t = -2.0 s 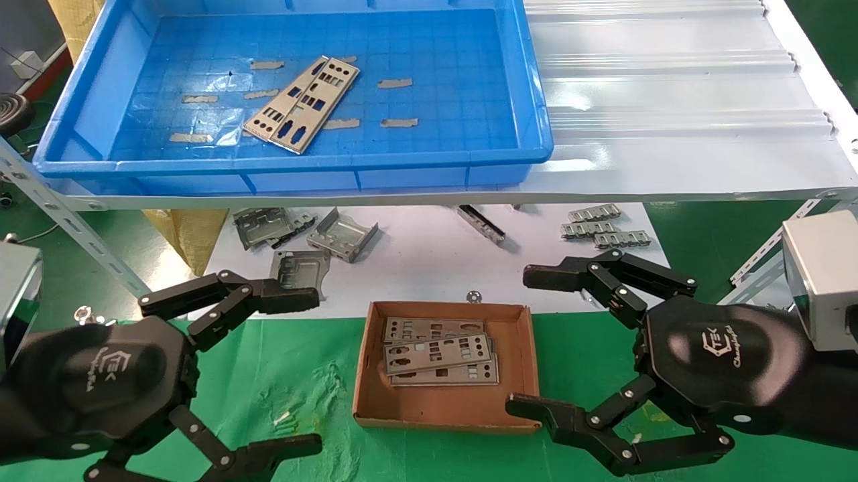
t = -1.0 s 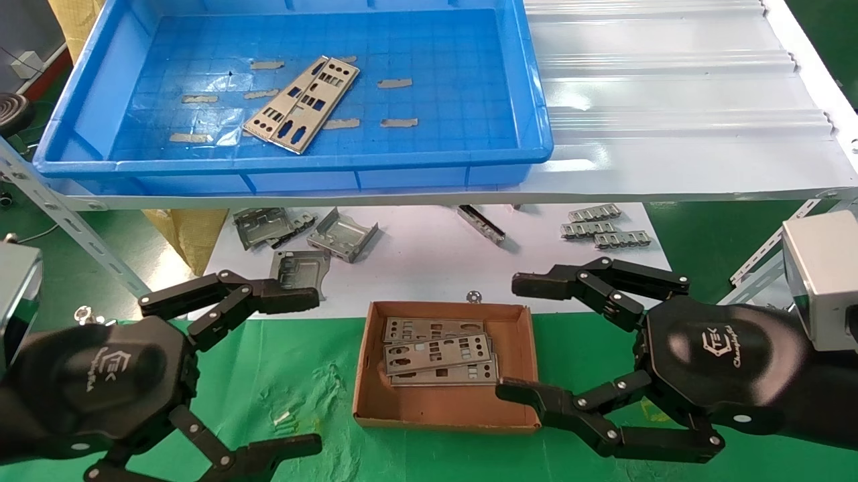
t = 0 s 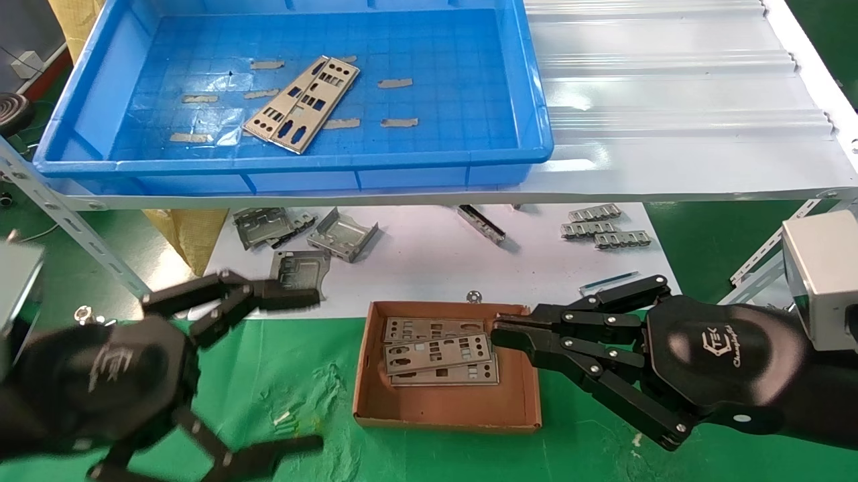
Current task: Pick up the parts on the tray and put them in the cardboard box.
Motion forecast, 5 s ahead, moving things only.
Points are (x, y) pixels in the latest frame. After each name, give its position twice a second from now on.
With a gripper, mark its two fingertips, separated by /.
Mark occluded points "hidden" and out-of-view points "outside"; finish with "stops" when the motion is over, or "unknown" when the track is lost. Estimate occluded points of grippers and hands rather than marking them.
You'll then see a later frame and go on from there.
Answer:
perforated metal I/O shield plate: (315, 104) (315, 104) (315, 104) (315, 104) (315, 104) (315, 104) (319, 114) (311, 110) (305, 85) (300, 56) (315, 58)
robot's left gripper: (313, 384)/(307, 277) (351, 137)/(322, 74) (362, 84)/(325, 42) (345, 86)/(305, 52) (349, 95)/(309, 60) (358, 108)/(320, 74) (364, 116)/(331, 83) (355, 107)/(333, 87) (346, 69)/(339, 62) (341, 28)/(339, 26) (376, 24)/(374, 21)
robot's right gripper: (539, 342)/(541, 329) (540, 338)/(540, 333) (540, 338)/(540, 333) (540, 339)/(540, 332) (540, 353)/(543, 320) (548, 376)/(554, 303) (558, 392)/(563, 294) stops

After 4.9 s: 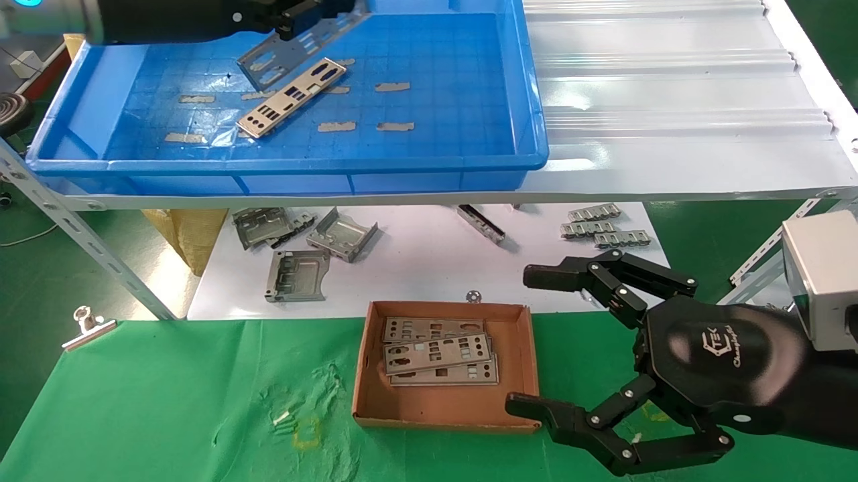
perforated metal I/O shield plate: (304, 42) (357, 125) (430, 311) (434, 325) (437, 340) (438, 348) (440, 355) (441, 363) stops
robot's left gripper: (364, 14)/(362, 11) (414, 114)/(414, 110) (457, 271)/(457, 267) (477, 317)/(477, 314) (477, 335)/(477, 332) (477, 341)/(476, 333) (483, 354)/(478, 325) (480, 360)/(468, 308) (468, 355)/(453, 294) (433, 336)/(415, 273) (385, 336)/(369, 264)

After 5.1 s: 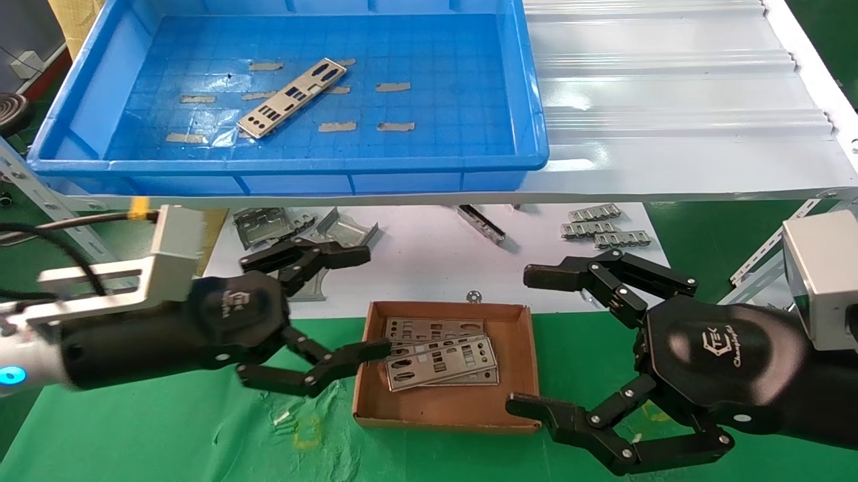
robot's left gripper: (375, 340)/(360, 265) (323, 389)/(316, 289) (296, 444)/(298, 322) (299, 436)/(300, 317) stops

